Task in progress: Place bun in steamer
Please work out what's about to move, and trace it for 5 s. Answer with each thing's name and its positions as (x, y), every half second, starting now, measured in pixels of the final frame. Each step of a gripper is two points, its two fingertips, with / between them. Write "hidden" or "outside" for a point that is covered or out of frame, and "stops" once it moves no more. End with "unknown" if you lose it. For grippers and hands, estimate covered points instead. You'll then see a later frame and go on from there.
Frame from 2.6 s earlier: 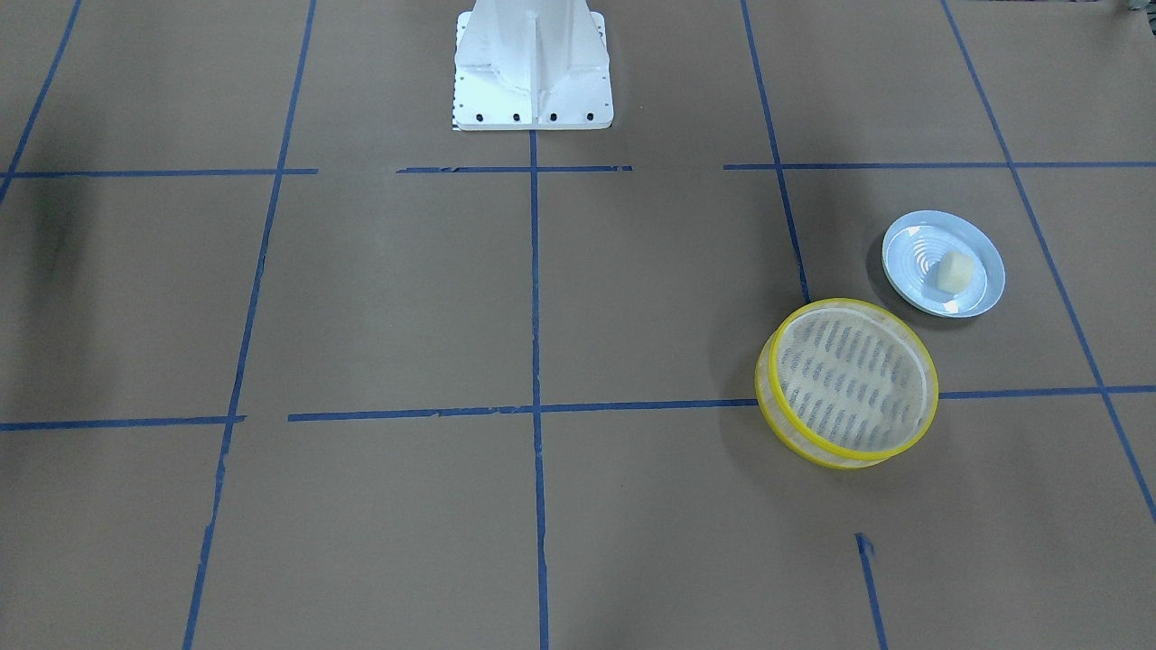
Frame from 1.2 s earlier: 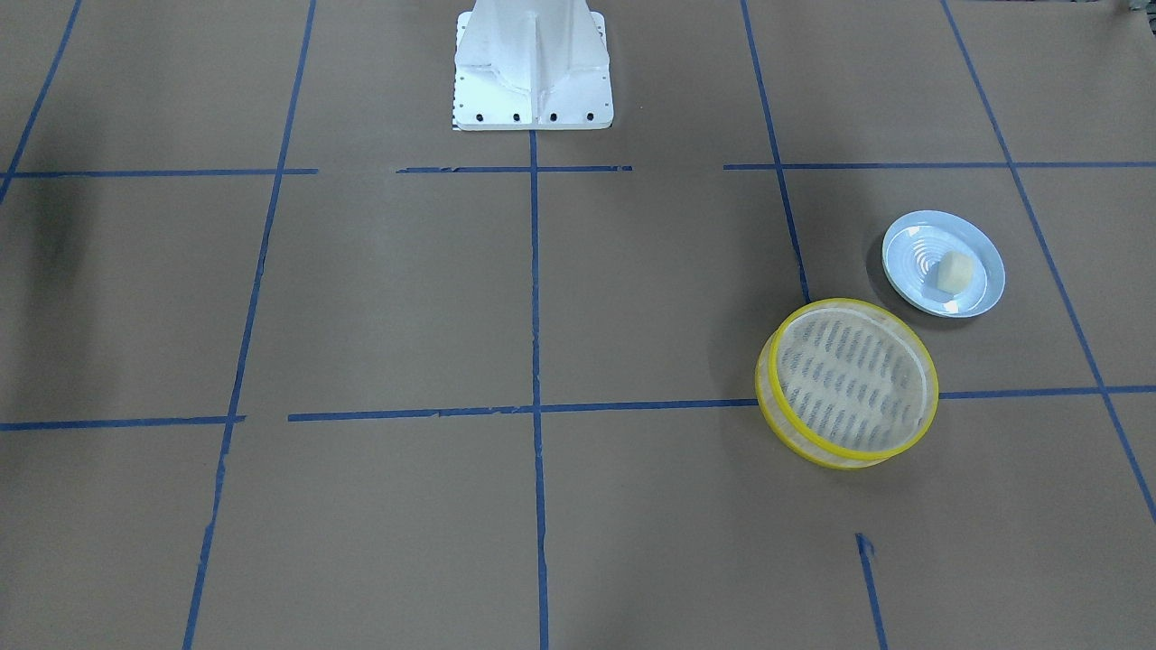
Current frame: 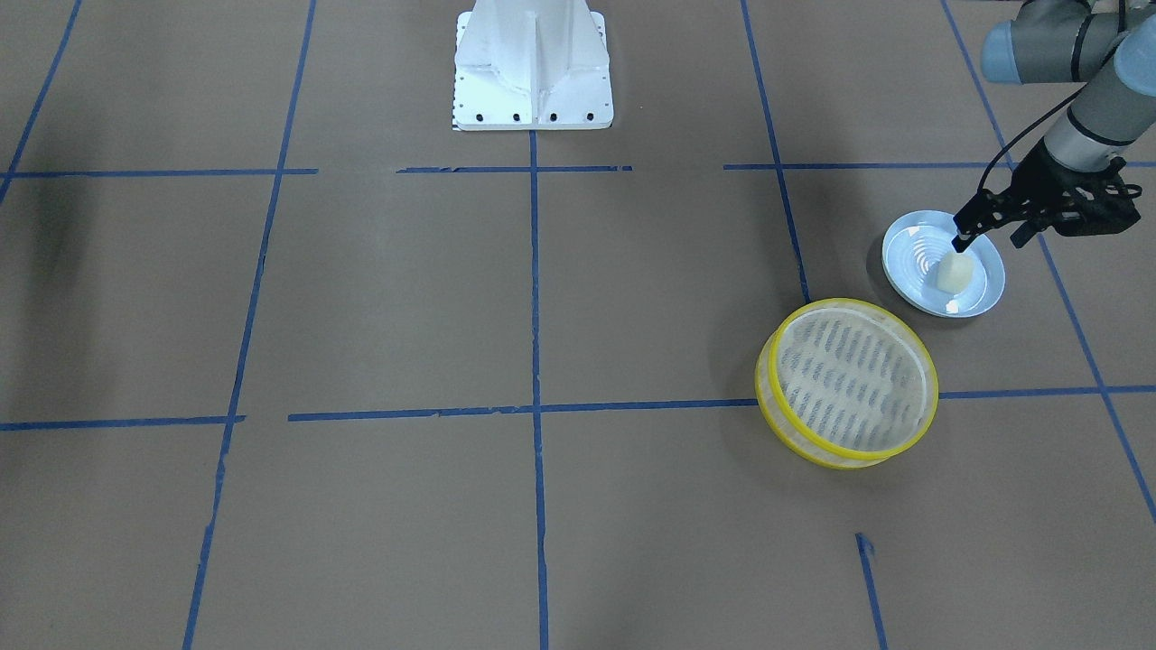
white bun: (954, 273) (954, 273) (954, 273) (954, 273) (954, 273) (954, 273) (954, 269) (954, 263) (954, 257) (985, 253) (978, 271)
robot's left gripper: (1014, 242)/(959, 247) (1006, 268)/(951, 274) (987, 273)/(932, 277) (980, 268)/(925, 271) (977, 264)/(925, 268) (970, 266)/(927, 268) (961, 268)/(932, 270) (953, 269)/(939, 270) (955, 260)/(941, 261) (977, 233)/(962, 234) (1008, 258)/(989, 260)

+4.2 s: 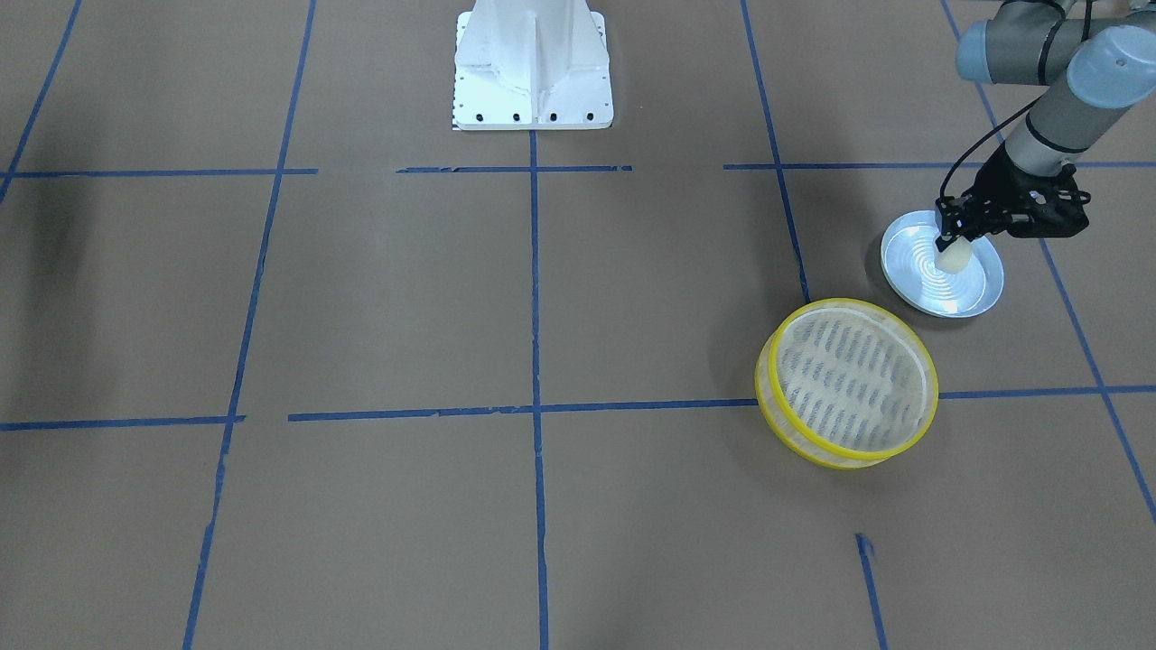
white bun: (954, 255) (1004, 251) (958, 285) (903, 323) (859, 354) (852, 361) (846, 368) stops
robot's left gripper: (955, 248)/(941, 248) (1002, 237)/(985, 238) (996, 275)/(977, 278) (907, 323)/(888, 325) (858, 353)/(841, 355) (854, 364)/(836, 366) (866, 363)/(830, 366) (886, 354)/(819, 357) (983, 319)/(902, 317) outside/(1127, 287) outside

